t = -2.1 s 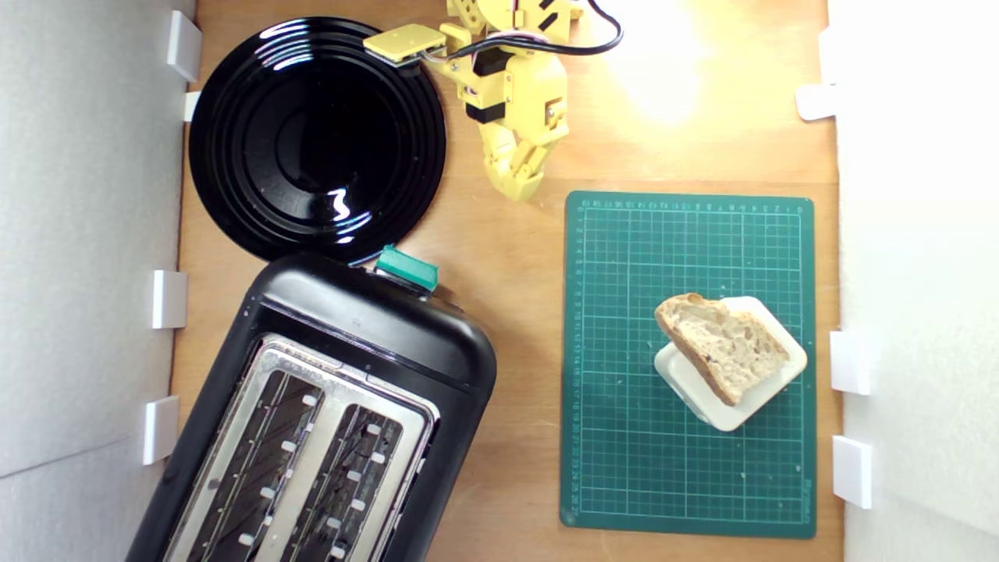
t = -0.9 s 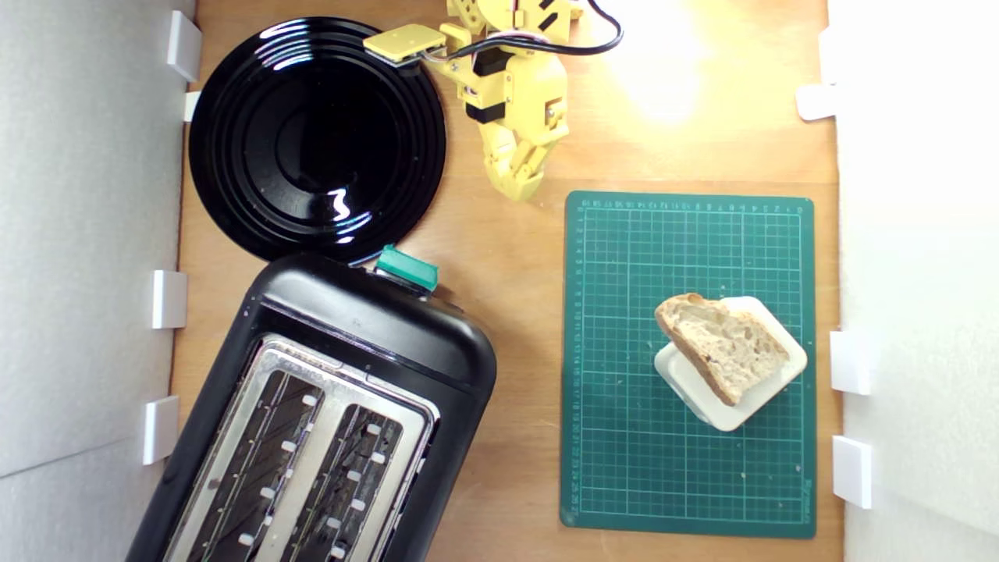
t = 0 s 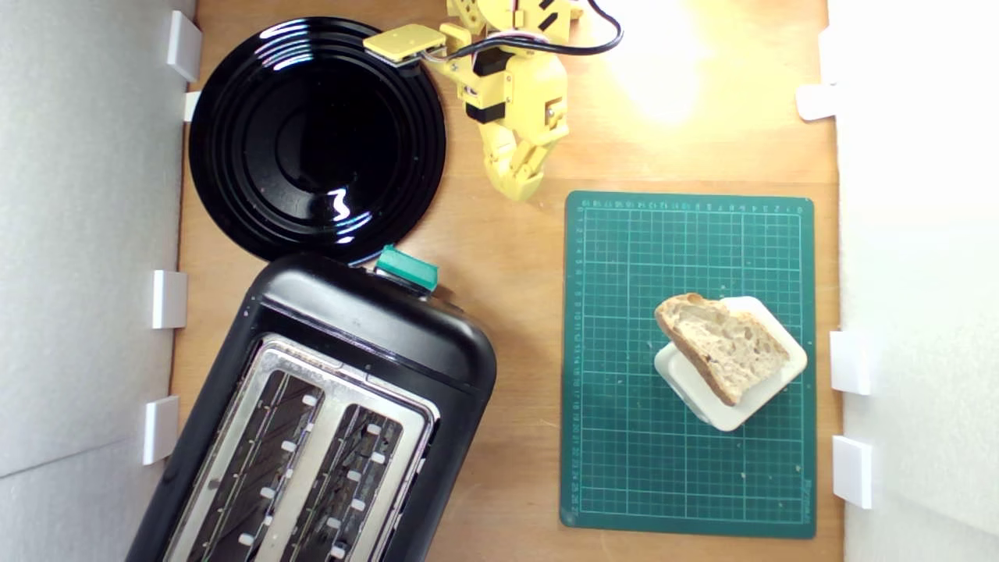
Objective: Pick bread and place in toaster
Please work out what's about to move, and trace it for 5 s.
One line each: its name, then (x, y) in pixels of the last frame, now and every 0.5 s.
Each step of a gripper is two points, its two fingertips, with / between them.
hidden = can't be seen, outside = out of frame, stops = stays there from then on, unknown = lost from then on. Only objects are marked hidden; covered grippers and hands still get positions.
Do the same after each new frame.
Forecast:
yellow robot gripper: (509, 192)/(520, 198) (509, 192)/(520, 198) (509, 192)/(520, 198) (511, 193)/(522, 199) (542, 229)/(553, 236) (553, 265)/(564, 272) (609, 273)/(620, 281) (615, 274)/(628, 279) (615, 273)/(639, 280) (613, 275)/(651, 286) (626, 275)/(665, 290)

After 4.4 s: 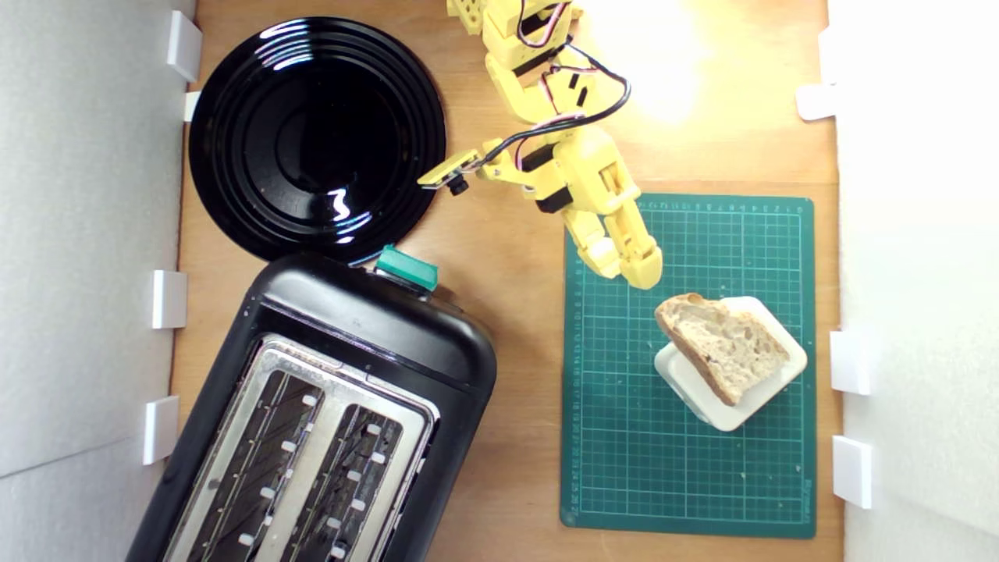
slice of bread: (723, 347) (723, 347) (723, 347) (723, 347) (723, 347) (723, 347) (723, 347) (723, 347) (724, 349) (730, 362) (746, 387)
yellow robot gripper: (610, 275)/(648, 286) (623, 275)/(662, 289) (636, 276)/(676, 293) (649, 276)/(690, 297) (656, 295)/(696, 317) (662, 308)/(702, 328) (671, 311)/(715, 330) (671, 319)/(717, 339) (676, 323)/(715, 339) (684, 329)/(710, 342) (690, 342)/(721, 358)

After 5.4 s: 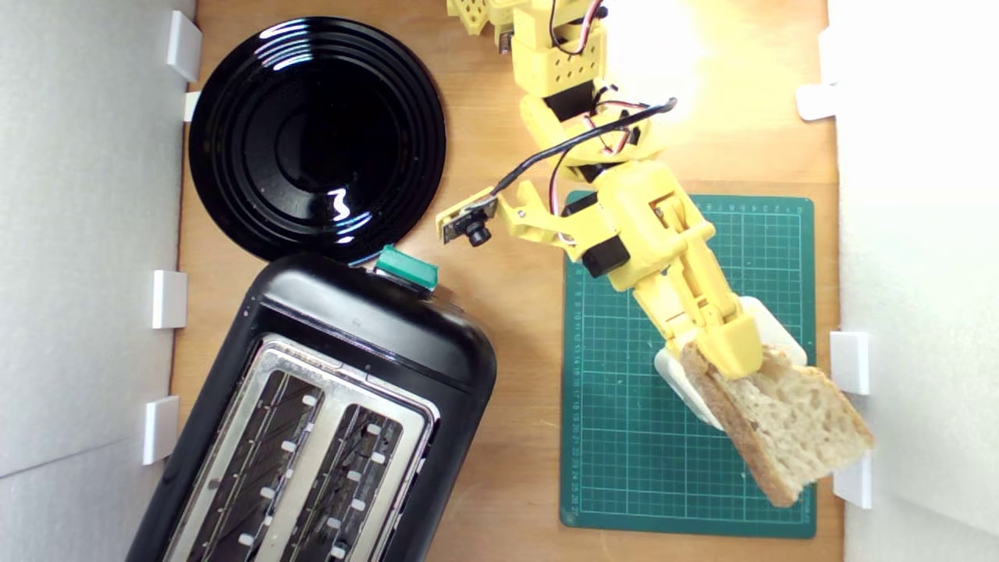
slice of bread: (776, 418) (679, 414) (659, 379) (580, 349) (501, 318) (421, 294) (345, 281) (302, 297) (296, 323) (280, 353) (251, 356)
yellow robot gripper: (701, 356)/(745, 375) (615, 343)/(662, 367) (587, 325)/(649, 318) (519, 291)/(593, 294) (450, 257)/(537, 269) (377, 229)/(466, 250) (306, 214)/(391, 243) (267, 235)/(347, 266) (263, 263)/(339, 295) (244, 292)/(315, 325) (217, 291)/(287, 328)

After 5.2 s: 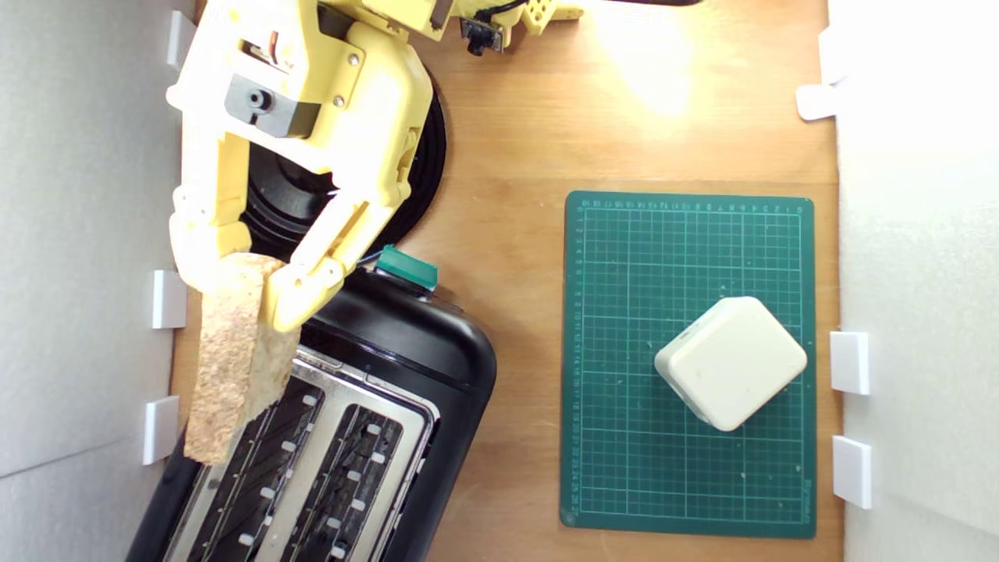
slice of bread: (239, 357) (228, 386) (233, 397) (243, 413) (250, 425) (242, 422) (245, 438) (254, 446) (263, 452) (271, 446) (272, 445)
yellow robot gripper: (206, 290)/(276, 329) (192, 322)/(262, 361) (197, 334)/(264, 375) (210, 355)/(275, 392) (218, 370)/(282, 405) (205, 365)/(271, 402) (208, 385)/(272, 421) (212, 402)/(278, 438) (215, 416)/(285, 452) (161, 395)/(277, 435) (313, 233)/(460, 231)

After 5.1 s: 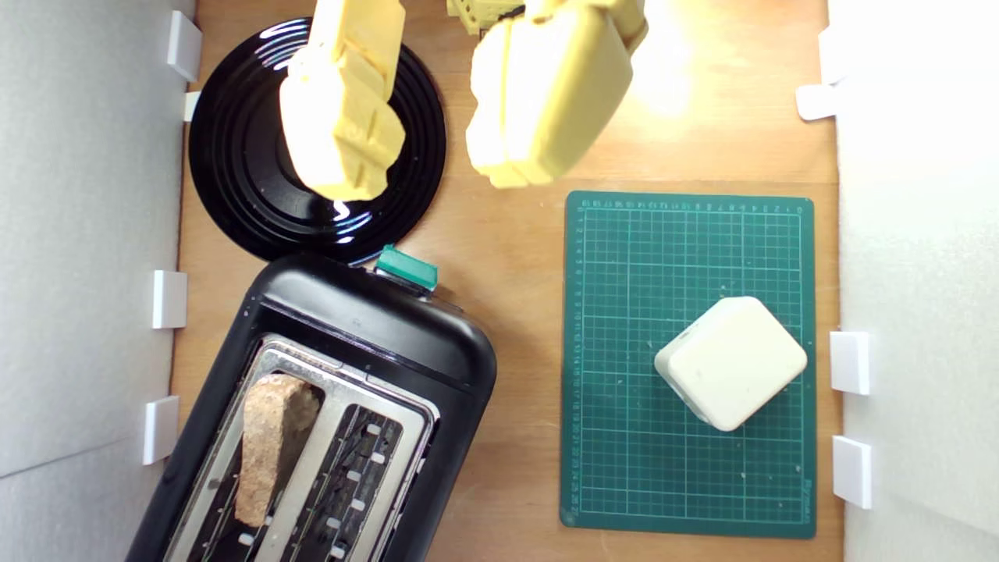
yellow robot gripper: (350, 197)/(503, 184) (453, 211)/(547, 218) (506, 210)/(550, 225) (492, 188)/(511, 198) (494, 178)/(506, 184) stops

